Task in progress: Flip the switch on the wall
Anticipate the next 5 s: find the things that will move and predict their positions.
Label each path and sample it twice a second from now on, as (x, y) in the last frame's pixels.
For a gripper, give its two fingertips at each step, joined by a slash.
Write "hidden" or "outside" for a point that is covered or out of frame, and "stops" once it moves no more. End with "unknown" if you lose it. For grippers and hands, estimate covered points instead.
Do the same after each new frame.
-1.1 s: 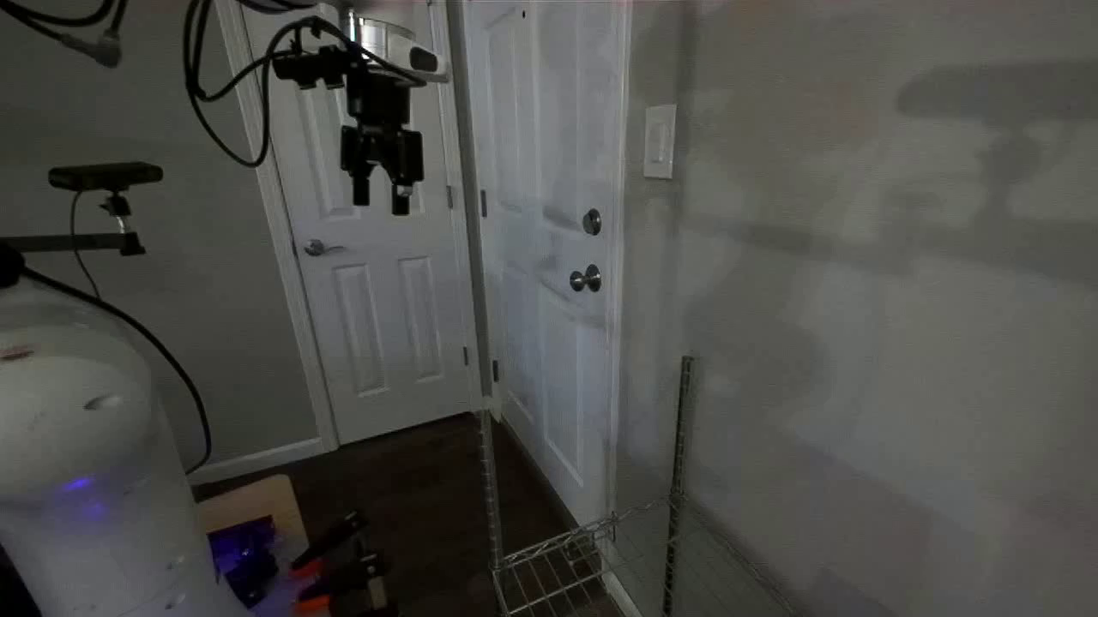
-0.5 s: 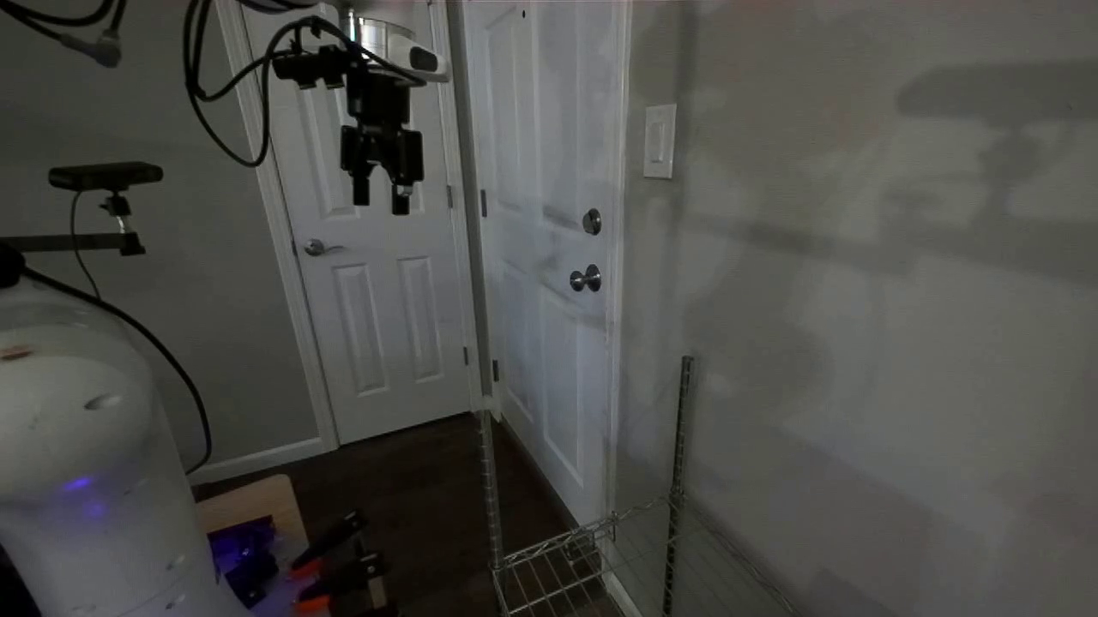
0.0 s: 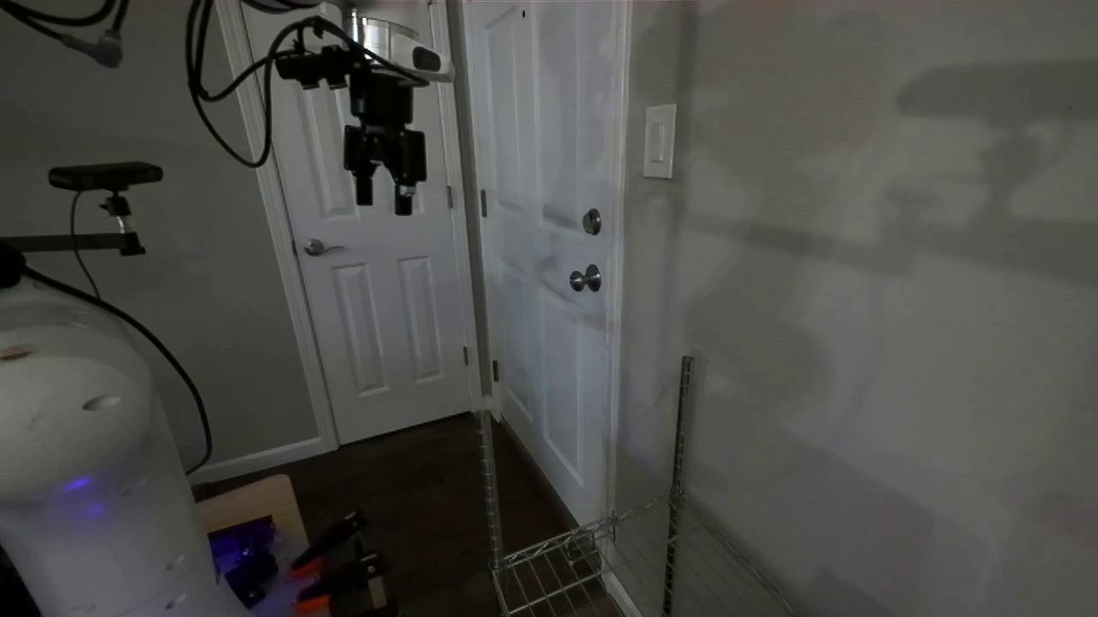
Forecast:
gripper: (403, 215)/(368, 207) (441, 220)/(407, 210) (506, 231)/(472, 222) (553, 211)/(515, 211) (585, 189)/(550, 195) (591, 188)/(558, 195) (590, 189)/(559, 195) (589, 187)/(574, 189) (601, 173)/(601, 173) (617, 154)/(616, 155) (625, 144)/(623, 144)

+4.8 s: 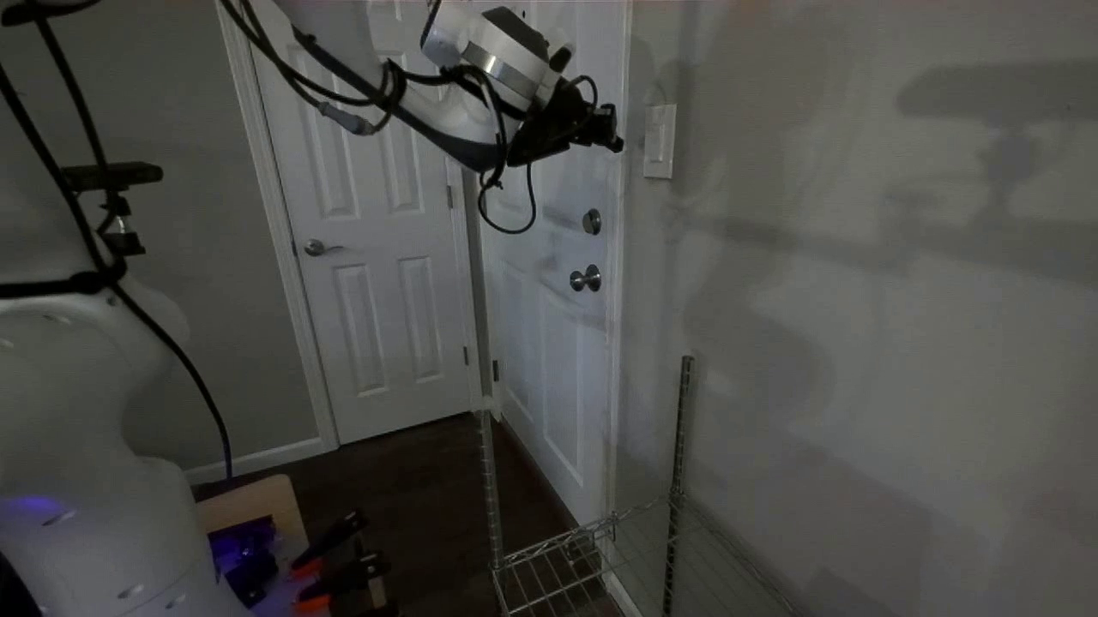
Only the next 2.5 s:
gripper: (621, 146)/(620, 146) (634, 141)/(633, 142) (650, 136)/(648, 137) (660, 122)/(659, 123) (660, 122)/(659, 123) (638, 125)/(637, 125)

